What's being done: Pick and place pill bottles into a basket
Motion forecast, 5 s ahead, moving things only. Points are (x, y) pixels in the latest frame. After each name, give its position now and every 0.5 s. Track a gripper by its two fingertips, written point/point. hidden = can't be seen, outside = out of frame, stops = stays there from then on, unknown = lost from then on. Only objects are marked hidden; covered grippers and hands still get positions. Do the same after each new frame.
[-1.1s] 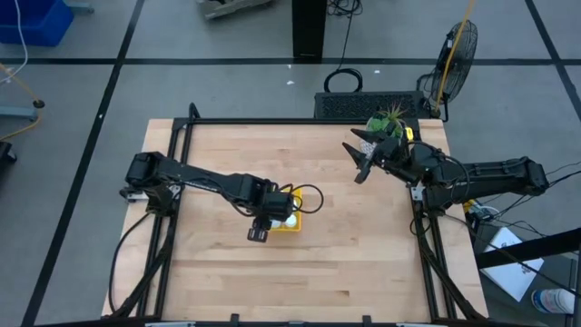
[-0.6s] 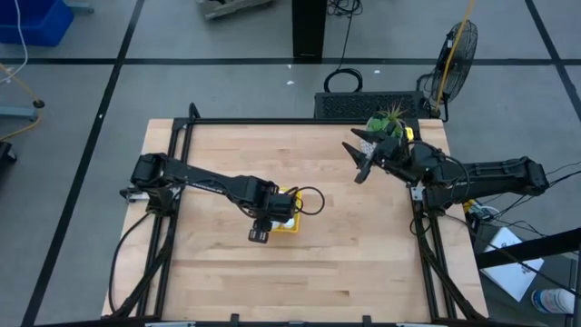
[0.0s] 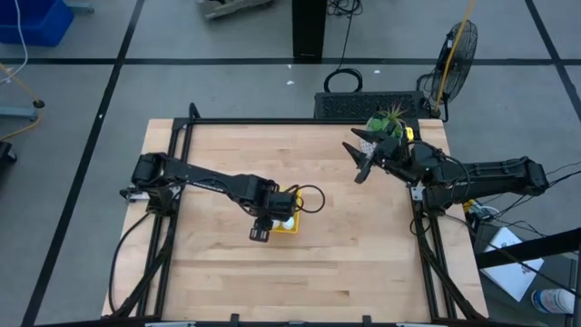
robot's left gripper: (272, 213)/(270, 223) (272, 217)/(270, 226) (272, 217)/(268, 230) (278, 215)/(273, 236) (277, 203)/(272, 224) (248, 173)/(244, 198) (229, 165)/(231, 188) (228, 169)/(231, 190) (230, 172)/(233, 193) (233, 178)/(236, 198) (234, 179)/(237, 199)
robot's right gripper: (343, 142)/(351, 130) (344, 141)/(351, 129) (344, 141)/(351, 129) (344, 141)/(351, 129) (344, 141)/(352, 128) (377, 141)/(383, 128) (389, 159)/(392, 145) (394, 167)/(396, 152) (374, 179)/(375, 166) (365, 187)/(367, 175) (364, 194)/(364, 181)

